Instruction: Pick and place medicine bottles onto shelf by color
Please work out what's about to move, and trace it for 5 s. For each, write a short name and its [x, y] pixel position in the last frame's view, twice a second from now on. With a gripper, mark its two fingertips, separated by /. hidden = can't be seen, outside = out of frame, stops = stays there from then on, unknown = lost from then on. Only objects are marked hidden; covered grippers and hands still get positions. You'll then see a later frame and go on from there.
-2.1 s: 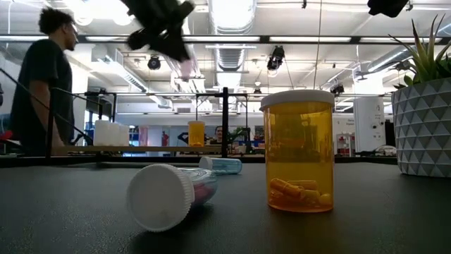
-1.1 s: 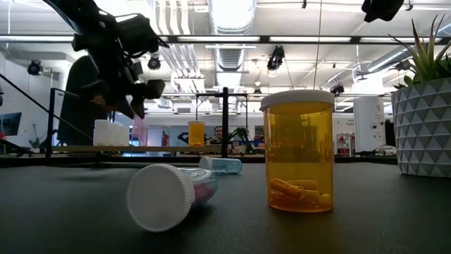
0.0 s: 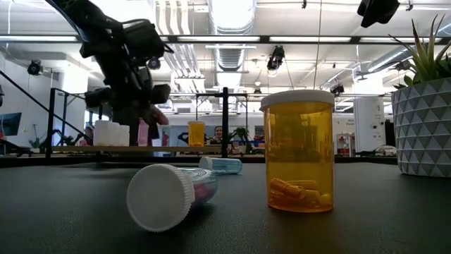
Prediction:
left gripper: [139, 124]/[149, 124] [140, 123]/[150, 123] [140, 123]/[150, 123] [140, 123]/[150, 123] [140, 123]/[150, 123] [139, 123]/[149, 124] [135, 126]/[145, 126] [130, 129]/[140, 128] [132, 129]/[143, 129] [134, 128]/[145, 128] [135, 124]/[147, 124]
right gripper: outside outside [395, 23]/[405, 4] [382, 40]/[398, 14] [344, 43]/[358, 19] [340, 65]/[354, 43] stops

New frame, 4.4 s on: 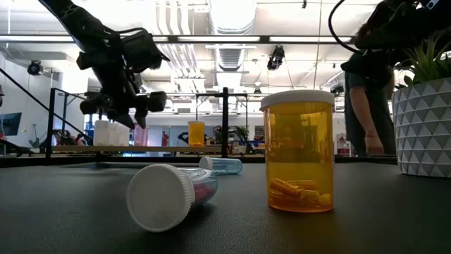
left gripper: [134, 129]/[144, 129] [134, 125]/[147, 125] [135, 121]/[149, 120] [146, 99]/[160, 97] [173, 70]/[186, 64] [206, 55]/[219, 44] [241, 41]/[256, 24] [257, 32]/[265, 6] [260, 19]/[260, 0] [254, 18]/[256, 14] [218, 88]/[237, 85]

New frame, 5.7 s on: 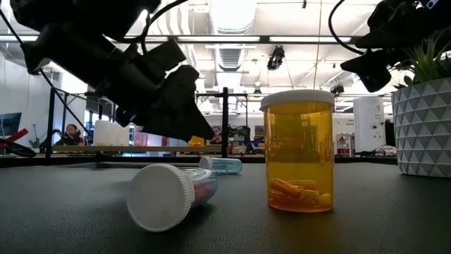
light blue medicine bottle: [221, 166] [221, 166] [223, 166] [229, 154] [226, 120] [182, 101] [156, 105] [156, 106] [162, 105] [169, 104] [162, 116]
left gripper: [194, 140]/[214, 137] [210, 170]/[225, 179] [214, 170]/[227, 175] [218, 157]/[231, 158] [213, 119]/[227, 114] [172, 98]/[185, 92] [148, 102]/[161, 98] [148, 103]/[160, 100] [155, 103]/[167, 101] [162, 102]/[173, 101] [155, 112]/[167, 111]

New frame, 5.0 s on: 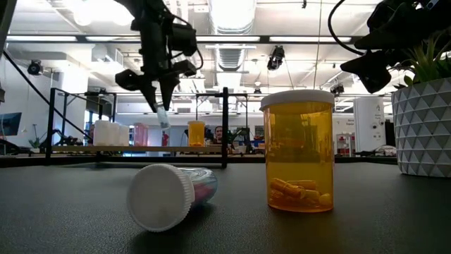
light blue medicine bottle: [162, 116] [159, 118] [162, 120] [164, 122] [165, 129] [166, 134] stops
left gripper: [155, 112]/[167, 111] [154, 115]/[166, 113] [157, 116]/[168, 115] [161, 118]/[170, 117] [164, 125]/[172, 124] [164, 130]/[172, 129] [163, 131]/[171, 130] [162, 129]/[170, 128] [163, 116]/[172, 113] [163, 104]/[174, 98] [175, 78]/[185, 70]

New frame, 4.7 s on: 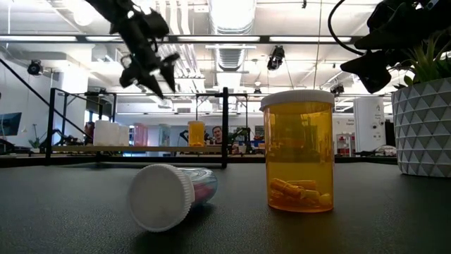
left gripper: [163, 99]/[175, 92] [183, 65]/[191, 55] [202, 31]/[207, 17] [213, 15]/[213, 7] [221, 5]/[216, 3] [224, 0]/[220, 0] stops
right gripper: [340, 66]/[354, 44] [340, 66]/[354, 44] [340, 66]/[354, 44] [340, 66]/[354, 44] [335, 58]/[347, 36] [326, 41]/[334, 20] [327, 46]/[327, 30] [336, 75]/[325, 66] [346, 107]/[331, 100] [346, 128]/[331, 125] [346, 138]/[333, 137]

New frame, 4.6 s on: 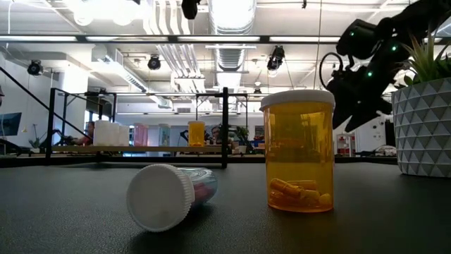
left gripper: [224, 0]/[220, 0] [225, 0]/[221, 0] [227, 0]/[222, 0] [227, 0]/[223, 0] [227, 0]/[223, 0] [227, 0]/[223, 0] [227, 0]/[223, 0] [230, 0]/[226, 0] [237, 0]/[233, 0] [247, 0]/[242, 0] [255, 0]/[250, 0]
right gripper: [346, 131]/[331, 130] [346, 140]/[333, 139] [346, 149]/[336, 148] [338, 152]/[327, 152] [328, 154]/[317, 155] [319, 159]/[309, 160] [313, 161]/[305, 163] [314, 148]/[307, 149] [318, 116]/[311, 116] [309, 55]/[304, 55] [292, 0]/[289, 0]

